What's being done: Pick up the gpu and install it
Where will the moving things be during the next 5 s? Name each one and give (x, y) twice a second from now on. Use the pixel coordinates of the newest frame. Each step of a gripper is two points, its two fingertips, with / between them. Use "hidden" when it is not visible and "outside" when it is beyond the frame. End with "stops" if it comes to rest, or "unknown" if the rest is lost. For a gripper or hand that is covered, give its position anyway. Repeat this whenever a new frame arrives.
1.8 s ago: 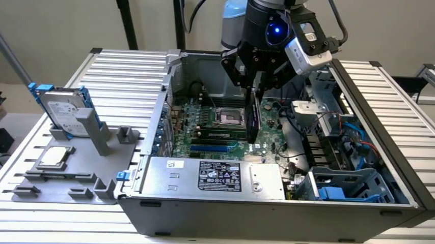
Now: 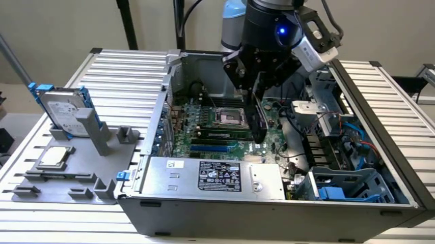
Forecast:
gripper: (256, 102)/(248, 103) (256, 102)/(248, 103) (256, 102)/(248, 104) (255, 102)/(248, 104) (255, 102)/(248, 105) (254, 103)/(248, 106) (254, 103)/(248, 107) (253, 104)/(248, 108) (252, 105)/(248, 110) stops

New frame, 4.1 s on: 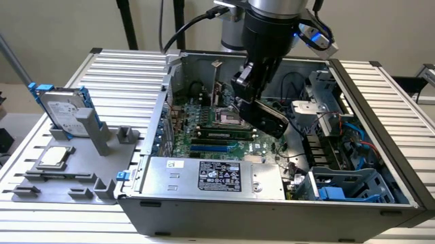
graphics card: (249, 110) (249, 111) (248, 111) (247, 112) (247, 113) (246, 113) (243, 115) (238, 117) (229, 119) (220, 122) (214, 124)
gripper: (252, 105)/(248, 110) (252, 106)/(248, 111) (251, 107)/(248, 112) (250, 108)/(248, 114) (250, 110)/(248, 116) (249, 111)/(248, 117) (247, 113)/(247, 119) (239, 115)/(238, 121) (229, 117)/(229, 123) (222, 119)/(221, 125) (215, 121)/(214, 127)

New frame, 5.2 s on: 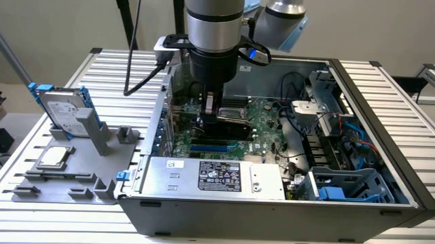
graphics card: (211, 125) (211, 126) (209, 129) (207, 131) (207, 132) (207, 133) stops
gripper: (213, 122)/(212, 128) (213, 124)/(213, 130) (212, 127)/(211, 133) (210, 129)/(209, 135) (210, 131)/(209, 137) stops

